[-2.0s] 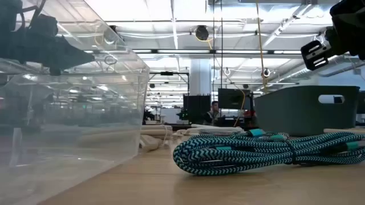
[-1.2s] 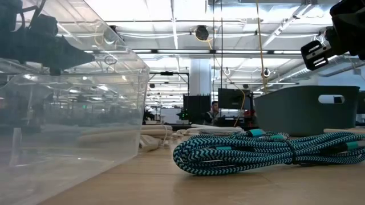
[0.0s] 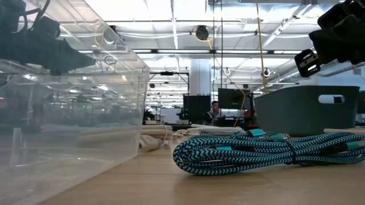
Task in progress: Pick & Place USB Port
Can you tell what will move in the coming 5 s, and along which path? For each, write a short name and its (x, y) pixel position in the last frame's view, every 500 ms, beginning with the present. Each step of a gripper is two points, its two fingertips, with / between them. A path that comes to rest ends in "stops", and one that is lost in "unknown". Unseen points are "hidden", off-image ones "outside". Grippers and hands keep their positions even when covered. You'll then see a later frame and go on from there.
robot's left gripper: (95, 62)/(95, 61) (95, 62)/(95, 61) (95, 62)/(95, 61) (95, 62)/(95, 61) (95, 62)/(95, 61) (95, 62)/(95, 61) (95, 42)/(95, 41) (88, 19)/(88, 18) (92, 26)/(92, 26) (94, 31)/(94, 30) (108, 37)/(108, 37)
robot's right gripper: (311, 48)/(311, 48) (311, 48)/(311, 48) (311, 48)/(311, 48) (311, 48)/(311, 48) (311, 48)/(311, 48) (311, 48)/(311, 48) (295, 27)/(295, 27) outside (291, 5)/(291, 5) (284, 12)/(284, 12) (282, 16)/(282, 16)

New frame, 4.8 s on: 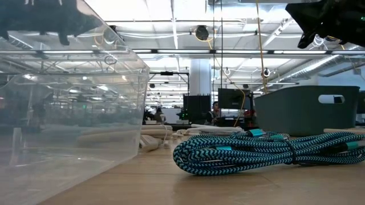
robot's left gripper: (103, 24)/(103, 23) (108, 36)/(108, 35) (107, 38)/(107, 38) (110, 46)/(111, 46) (112, 57)/(112, 57) (117, 30)/(118, 30) (129, 62)/(129, 62) (114, 90)/(115, 90) (116, 100)/(116, 100) (105, 118)/(106, 118) (116, 119)/(116, 119)
robot's right gripper: (282, 17)/(282, 17) (282, 16)/(282, 16) (262, 20)/(262, 20) (212, 47)/(216, 50) (183, 53)/(186, 55) (169, 55)/(172, 53) (191, 81)/(193, 78) (201, 95)/(203, 92) (201, 95)/(203, 92) (200, 95)/(203, 92) (198, 92)/(200, 89)

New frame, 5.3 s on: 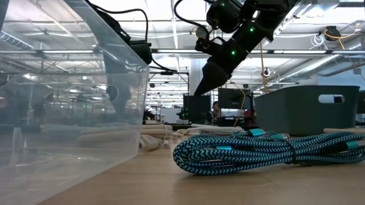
light blue coiled cable: (116, 126) (116, 126) (116, 126) (121, 113) (126, 99) (132, 83) (140, 58) stops
robot's left gripper: (120, 114)/(121, 117) (116, 118)/(119, 122) (113, 133)/(115, 137) (115, 137)/(116, 137) (128, 117)/(128, 117) (140, 76)/(141, 77) (147, 59)/(147, 60) (150, 59)/(150, 59) (151, 59)/(151, 59) (151, 59)/(151, 59) (148, 61)/(148, 61)
robot's right gripper: (197, 92)/(200, 89) (197, 92)/(200, 89) (197, 92)/(200, 89) (197, 92)/(200, 89) (192, 88)/(196, 87) (180, 73)/(185, 75) (178, 50)/(183, 57) (176, 39)/(182, 52) (174, 36)/(180, 53) (159, 36)/(165, 56) (153, 34)/(160, 54)

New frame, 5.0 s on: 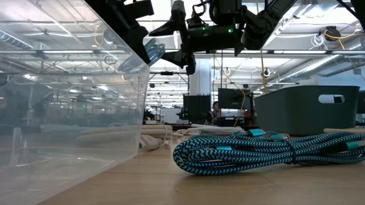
light blue coiled cable: (142, 56) (142, 58) (142, 58) (146, 64) (145, 50) (191, 14) hidden hidden hidden (226, 1) hidden
robot's left gripper: (148, 61)/(148, 61) (149, 62)/(149, 62) (149, 62)/(149, 62) (137, 53)/(139, 55) (117, 17)/(119, 18) (109, 15)/(110, 15) (116, 36)/(116, 36) (156, 20)/(156, 20) outside outside outside
robot's right gripper: (153, 34)/(160, 54) (155, 37)/(160, 52) (157, 43)/(160, 49) (159, 51)/(160, 52) (161, 35)/(161, 37) outside outside outside outside outside outside

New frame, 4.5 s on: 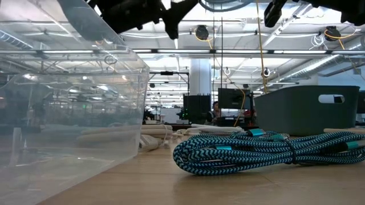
robot's left gripper: outside outside (194, 21)/(190, 3) outside outside outside outside outside outside outside outside

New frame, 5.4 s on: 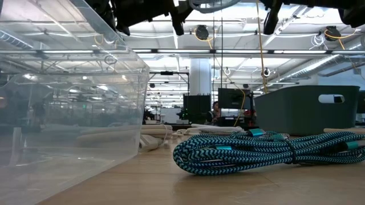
light blue coiled cable: (217, 1) (218, 2) (218, 1) (221, 2) (229, 10) (224, 27) (224, 28) (224, 29) (224, 29) (226, 28) (234, 16)
robot's left gripper: outside (204, 3)/outside outside outside (204, 14)/(204, 13) (202, 29)/(203, 28) (203, 30)/(203, 29) (203, 30)/(203, 29) (202, 34)/(203, 33) (204, 29)/(204, 27) outside
robot's right gripper: outside outside outside outside outside/(251, 3) (249, 18)/(253, 35) outside/(244, 23) (237, 3)/(237, 26) (232, 18)/(233, 31) (233, 26)/(233, 28) (240, 14)/(240, 14)

